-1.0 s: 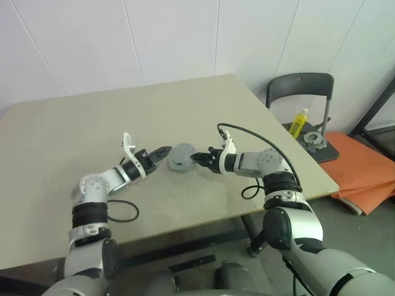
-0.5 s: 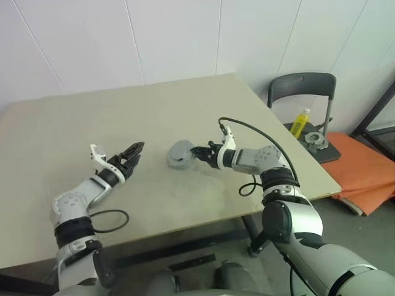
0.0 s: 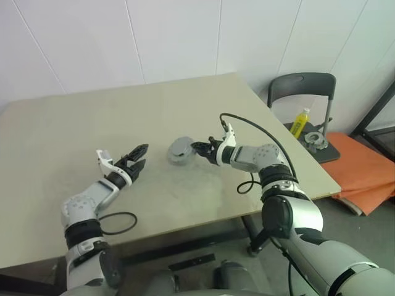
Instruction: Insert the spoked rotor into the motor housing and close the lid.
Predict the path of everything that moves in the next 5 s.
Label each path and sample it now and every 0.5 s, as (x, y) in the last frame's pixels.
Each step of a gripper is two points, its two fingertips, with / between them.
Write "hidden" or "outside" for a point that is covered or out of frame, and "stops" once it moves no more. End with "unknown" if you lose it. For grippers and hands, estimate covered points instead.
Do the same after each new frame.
round gray motor housing: (181, 151) (174, 143) (167, 142) (166, 143) (166, 142) (165, 140) (158, 136) (150, 132) (127, 130) (83, 142) (68, 155)
left gripper: (148, 144)/(146, 159) (156, 143)/(155, 159) (155, 139)/(157, 155) (160, 138)/(161, 154) (162, 137)/(161, 151) (159, 136)/(159, 149) (150, 132)/(151, 145) (141, 128)/(144, 141) (117, 126)/(121, 139) (77, 137)/(81, 146) (62, 149)/(68, 157)
right gripper: (191, 144)/(194, 150) (183, 138)/(186, 143) (176, 137)/(180, 142) (174, 137)/(178, 143) (175, 137)/(178, 143) (175, 135)/(178, 144) (171, 133)/(177, 144) (168, 131)/(176, 145) (165, 130)/(176, 145) stops

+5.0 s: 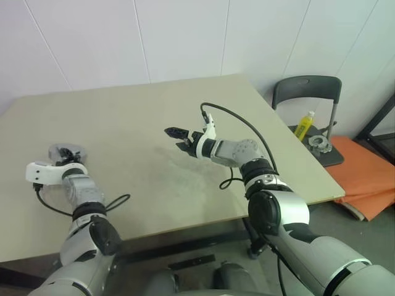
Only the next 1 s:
round gray motor housing: (68, 155) (70, 164) (70, 164)
left gripper: (62, 149)/(68, 157) (69, 153)/(73, 163) (115, 142)/(112, 155)

